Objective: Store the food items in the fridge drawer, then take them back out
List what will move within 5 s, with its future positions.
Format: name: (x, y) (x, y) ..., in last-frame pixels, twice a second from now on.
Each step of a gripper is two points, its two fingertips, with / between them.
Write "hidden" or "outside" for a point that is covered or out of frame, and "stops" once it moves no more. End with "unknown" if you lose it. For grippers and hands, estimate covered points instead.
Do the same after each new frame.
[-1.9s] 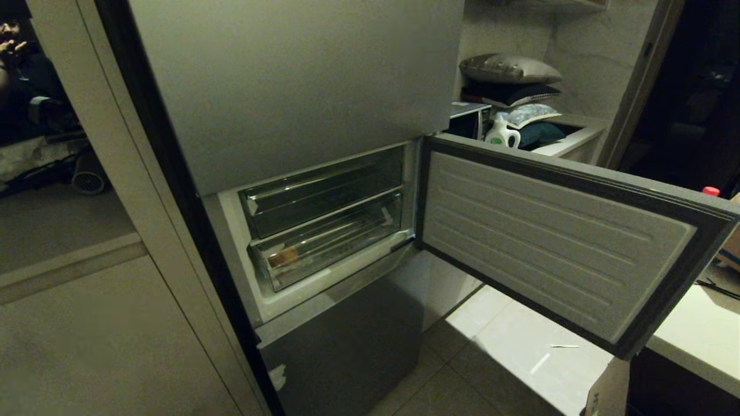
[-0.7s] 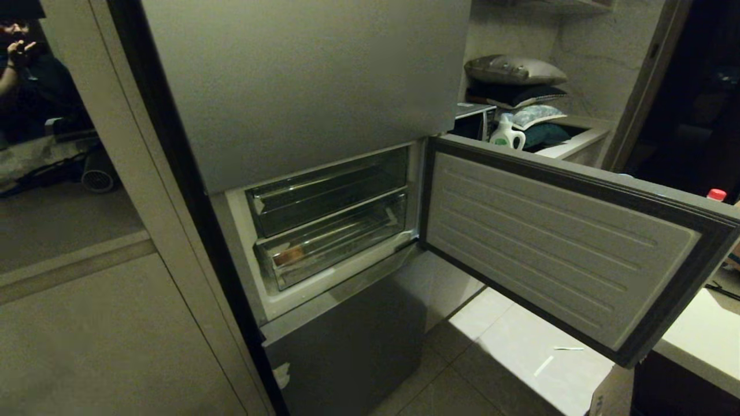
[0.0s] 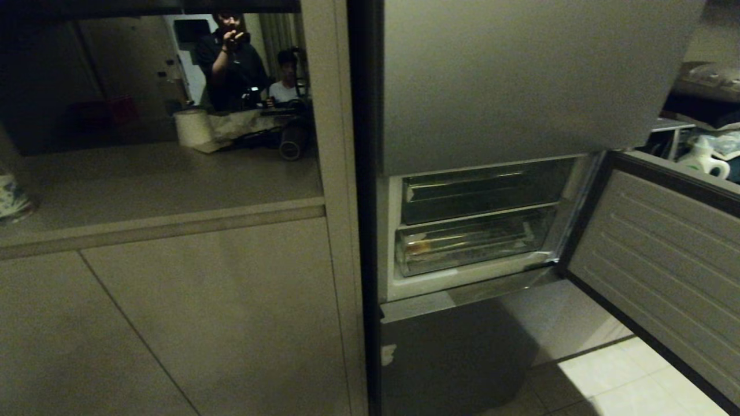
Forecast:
clear plastic fridge drawer: (474, 240) (565, 257) (586, 258) (593, 245) (600, 228) (608, 210) stops
golden bread roll: (419, 247) (495, 255) (510, 255) (515, 243) (520, 228) (526, 210) stops
robot's right gripper: outside outside outside outside outside outside outside (659, 286)/(660, 286) (571, 223)/(572, 222) (552, 222)/(553, 222) (528, 222)/(541, 219)

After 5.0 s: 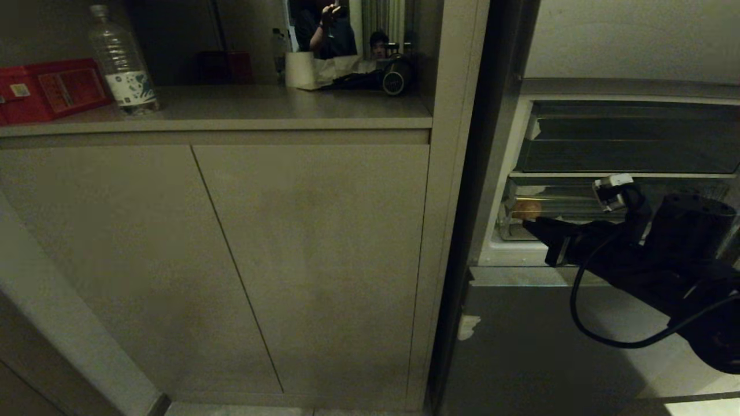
robot's right gripper: (528, 222)/(541, 219) (507, 213)/(538, 208) (509, 213)/(551, 209) (508, 207)/(554, 205) (503, 205)/(549, 205) (506, 205)/(552, 206) (508, 202)/(555, 204) (505, 200)/(551, 201) (503, 200)/(548, 201) (502, 197)/(547, 199) (505, 198)/(536, 199)

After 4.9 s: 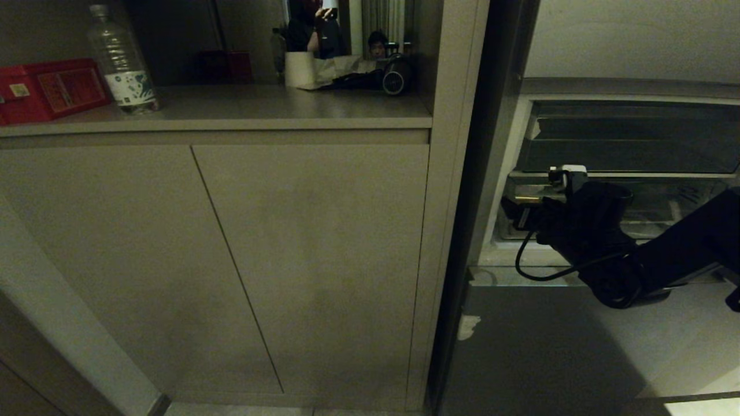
clear plastic fridge drawer: (608, 209) (608, 209) (611, 211) (614, 214) (623, 221) (631, 226) (636, 231) (637, 231) (638, 233) (643, 239) (648, 246)
golden bread roll: (526, 209) hidden hidden (533, 216) (543, 229) (551, 237) (555, 243) (556, 243) (558, 245) (564, 254) (570, 262)
green bell pepper: hidden (623, 194) hidden hidden (646, 203) (656, 209) (664, 214) (664, 214) hidden hidden hidden
robot's right gripper: (503, 198)/(543, 199) (495, 197)/(510, 197) (500, 200)/(501, 200) (513, 206)/(514, 206) (531, 218)/(532, 218) (531, 233)/(552, 233) (547, 258)/(591, 259) (579, 228)/(638, 232) (603, 192)/(618, 194) (584, 208)/(585, 208) (592, 224)/(593, 224)

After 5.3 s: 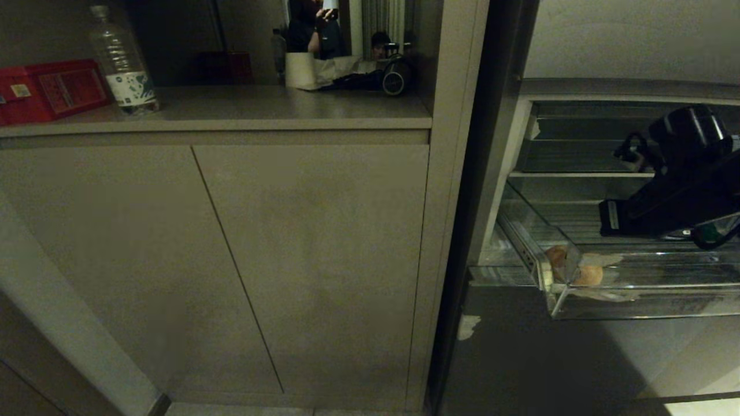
clear plastic fridge drawer: (651, 250) (656, 254) (662, 261) (664, 264) (664, 265) (663, 265) (663, 265) (550, 244) (449, 231) (425, 233) (425, 239)
golden bread roll: (573, 267) (580, 274) (588, 283) (590, 286) (590, 286) (589, 286) (587, 285) (499, 267) (411, 258) (393, 259) (394, 266)
green bell pepper: (688, 232) hidden hidden hidden hidden hidden (708, 246) (597, 219) (494, 199) (472, 197) (471, 203)
robot's right gripper: (603, 232)/(604, 232) (622, 247)/(624, 247) (636, 260)/(638, 260) (659, 268)/(660, 268) (641, 226)/(642, 226) (675, 212)/(677, 212) outside outside (733, 236)/(735, 236) (723, 261)/(725, 261) (718, 260)/(719, 260)

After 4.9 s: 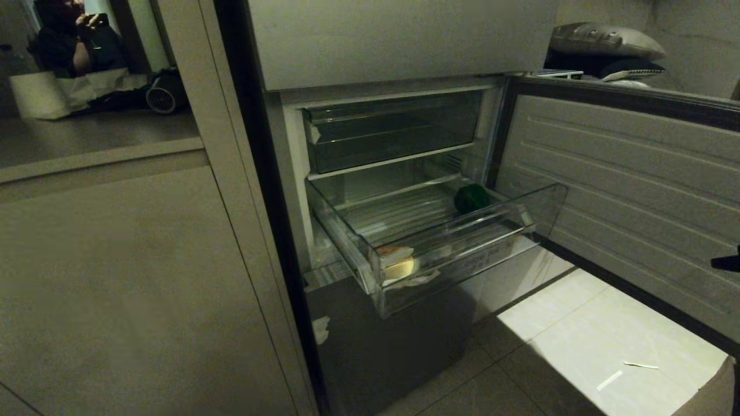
clear plastic fridge drawer: (425, 236) (423, 258) (421, 275) (420, 287) (420, 289) (420, 289) (420, 289) (420, 289) (420, 289) (423, 309) (428, 332)
golden bread roll: (394, 262) (391, 287) (391, 304) (390, 315) (390, 317) (390, 317) (390, 317) (390, 317) (390, 317) (390, 340) (391, 366)
green bell pepper: (472, 200) (467, 223) (465, 237) (462, 246) (462, 248) (462, 248) (462, 248) (462, 248) (462, 248) (467, 261) (473, 275)
robot's right gripper: (720, 260)/(721, 260) (711, 259)/(713, 259) (677, 259)/(678, 259) (625, 261)/(626, 261) (570, 254)/(571, 254) (590, 263)/(591, 262) (674, 305)/(676, 305) outside outside outside outside

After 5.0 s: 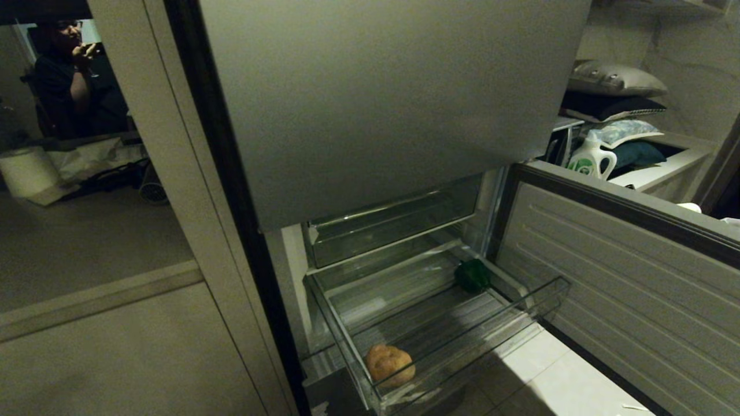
robot's left gripper: outside outside outside (144, 299)/(146, 301) (285, 277)/(287, 278) (372, 282)/(374, 283) (411, 317)/(413, 319) (422, 318)/(424, 320) (406, 318)/(407, 319) (393, 315)/(416, 341) (391, 320)/(423, 359)

